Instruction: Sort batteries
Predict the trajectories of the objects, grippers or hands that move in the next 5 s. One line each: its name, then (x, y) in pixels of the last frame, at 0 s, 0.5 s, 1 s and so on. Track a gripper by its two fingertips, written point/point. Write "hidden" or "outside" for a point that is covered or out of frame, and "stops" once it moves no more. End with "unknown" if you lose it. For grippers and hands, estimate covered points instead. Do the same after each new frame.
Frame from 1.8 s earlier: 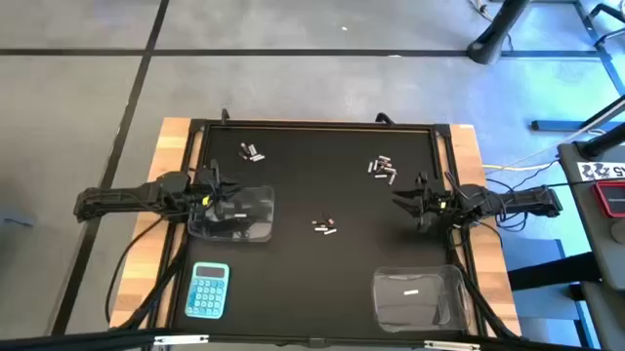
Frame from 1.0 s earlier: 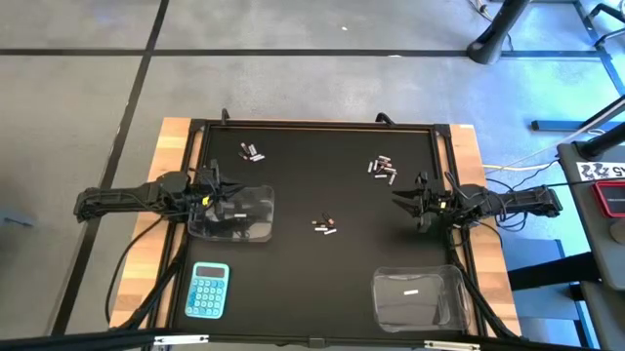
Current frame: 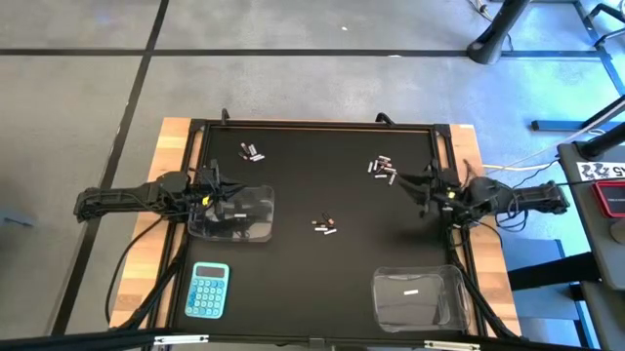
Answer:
white-labelled battery: (392, 179) (392, 179) hidden hidden hidden hidden hidden (386, 212) (389, 263) (392, 305) (389, 309)
white-labelled battery: (381, 176) (381, 176) (381, 176) (380, 176) (380, 175) (380, 177) (381, 182) (382, 187) (382, 193) (383, 199) (385, 207)
right gripper: (397, 180)/(398, 174) (382, 178)/(386, 171) (383, 181)/(390, 173) (384, 181)/(393, 175) (386, 180)/(393, 176) (386, 184)/(392, 180) (385, 191)/(390, 187) (385, 215)/(388, 210) (389, 266)/(391, 261) (392, 308)/(393, 302) (390, 312)/(391, 306)

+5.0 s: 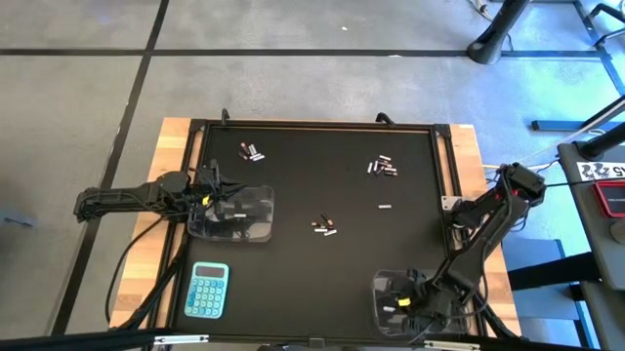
white-labelled battery: (385, 207) (386, 215) (387, 225) (389, 236) (390, 248) (391, 258) (392, 267) (394, 275) stops
right gripper: (390, 312)/(391, 306) (388, 308)/(392, 302) (388, 310)/(393, 302) (388, 303)/(394, 293) (391, 262)/(391, 254) (394, 253)/(390, 246) (396, 266)/(391, 259) (398, 278)/(392, 272) stops

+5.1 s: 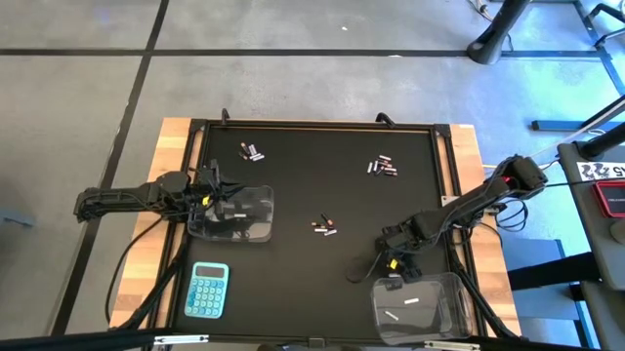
clear plastic container: (419, 308) (419, 308) (420, 309) (417, 297) (416, 294) (414, 288) (413, 283) (413, 285) (413, 290) stops
white-labelled battery: (392, 315) (392, 316) (392, 318) (396, 309) (398, 289) (396, 275) hidden hidden hidden (395, 275) (397, 281)
right gripper: (397, 279)/(391, 272) (396, 279)/(392, 274) (394, 279)/(391, 275) (388, 270)/(386, 265) (387, 268)/(385, 263) (386, 264)/(383, 259) (387, 261)/(383, 256) (390, 262)/(386, 256) (395, 264)/(391, 258) (399, 265)/(395, 260) (403, 262)/(400, 257)

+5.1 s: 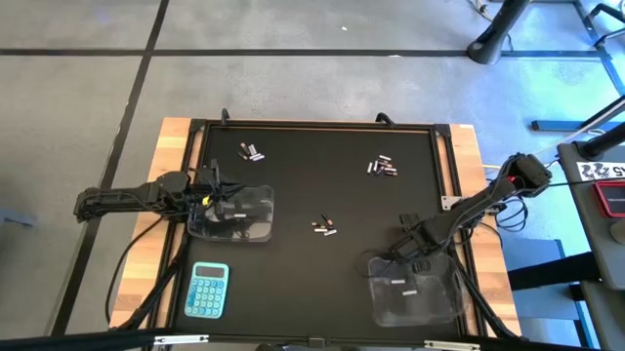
white-labelled battery: (397, 282) (398, 278) (400, 286) (405, 303) (410, 318) (412, 325) stops
white-labelled battery: hidden hidden hidden hidden hidden (369, 214) (370, 212) (383, 223) (407, 292) hidden hidden
right gripper: (404, 261)/(401, 256) (404, 262)/(401, 257) (397, 260)/(393, 253) (383, 243)/(381, 235) (373, 223)/(373, 214) (369, 218)/(372, 211) (368, 214)/(371, 209) (381, 226)/(384, 220) (406, 295)/(408, 290) (406, 301)/(406, 294) (400, 278)/(397, 270)

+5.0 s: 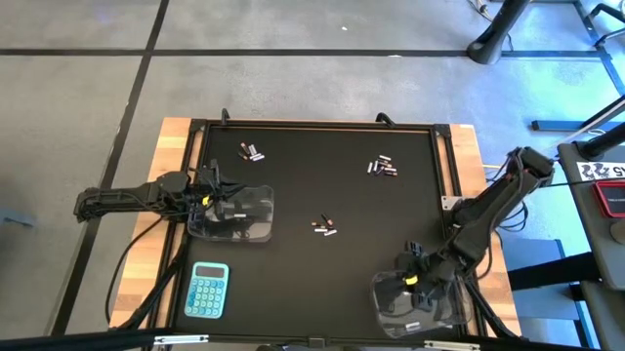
clear plastic container: (419, 298) (413, 280) (408, 261) (403, 245) (398, 233) (394, 221) stops
white-labelled battery: (412, 325) (406, 307) (399, 289) (393, 271) (388, 254) (382, 237) stops
right gripper: (400, 278)/(397, 270) (393, 264)/(391, 257) (386, 249)/(384, 243) (382, 233)/(380, 227) (382, 214)/(382, 207) (382, 195)/(383, 187) (401, 240)/(401, 231) (420, 285)/(419, 276) (438, 330)/(436, 320) (431, 327)/(428, 319) (423, 325)/(419, 318)

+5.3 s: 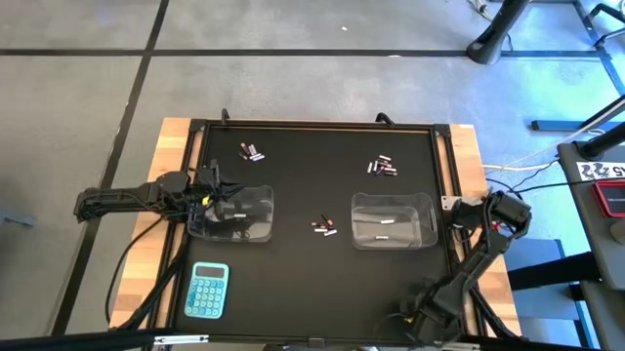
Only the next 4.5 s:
white-labelled battery: hidden hidden hidden hidden (388, 295) (387, 290) (385, 263) (382, 236) (376, 213) (374, 219)
right gripper: (418, 324)/(414, 318) (390, 304)/(387, 299) (381, 294)/(378, 289) (384, 295)/(384, 290) (387, 298)/(390, 292) (385, 293)/(389, 287) (383, 266)/(386, 260) (381, 239)/(384, 233) (375, 216)/(378, 210) (374, 223)/(375, 215)

